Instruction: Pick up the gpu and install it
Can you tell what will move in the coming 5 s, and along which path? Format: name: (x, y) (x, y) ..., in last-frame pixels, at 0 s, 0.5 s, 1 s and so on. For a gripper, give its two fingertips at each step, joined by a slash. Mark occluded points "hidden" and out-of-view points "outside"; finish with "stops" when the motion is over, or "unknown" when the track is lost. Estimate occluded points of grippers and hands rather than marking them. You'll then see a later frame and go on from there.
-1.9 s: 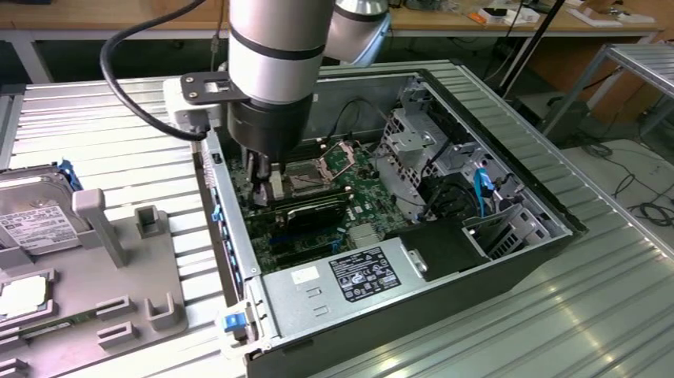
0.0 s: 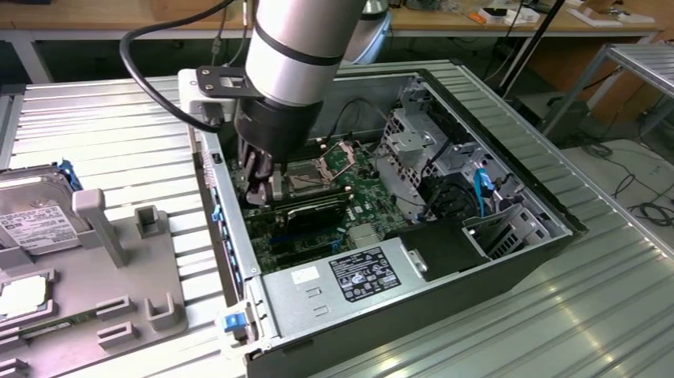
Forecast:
gripper: (248, 204)/(248, 205) (245, 203)/(245, 204) (244, 204)/(244, 204) (244, 205)/(244, 206) (244, 206)/(244, 206) (244, 207)/(244, 207) (244, 209)/(245, 209) (245, 210)/(245, 210) (245, 210)/(245, 210) (249, 209)/(249, 210) (263, 207)/(263, 207)

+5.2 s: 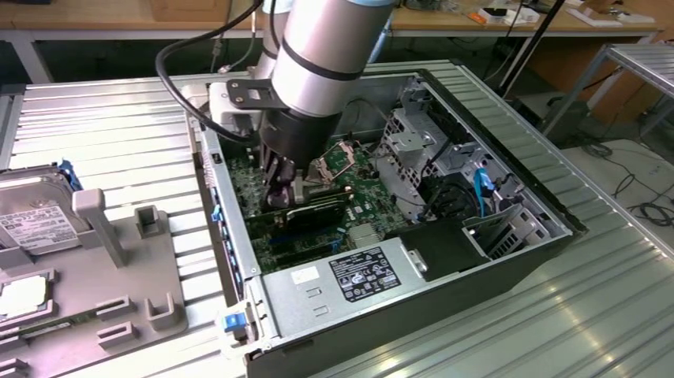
gripper: (267, 206)/(267, 207) (280, 205)/(280, 205) (292, 204)/(292, 204) (303, 203)/(303, 203) (308, 202)/(309, 203) (308, 203)/(308, 203) (308, 206)/(308, 206) stops

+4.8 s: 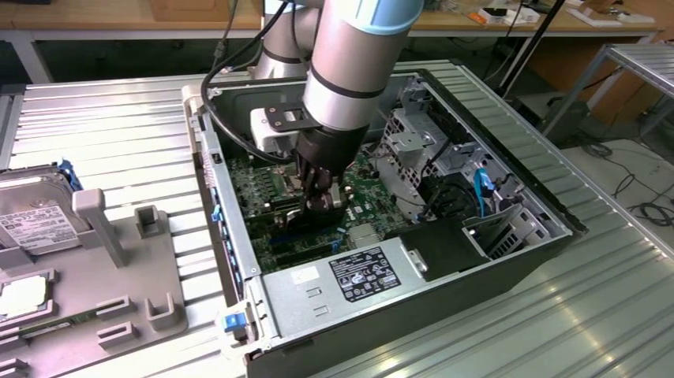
gripper: (307, 209)/(307, 209) (306, 210)/(306, 210) (306, 210)/(306, 211) (305, 210)/(306, 210) (305, 206)/(305, 206) (296, 203)/(296, 203) (286, 202)/(286, 203) (278, 200)/(278, 200) (265, 199)/(265, 200) (252, 202)/(252, 202) (247, 204)/(247, 204)

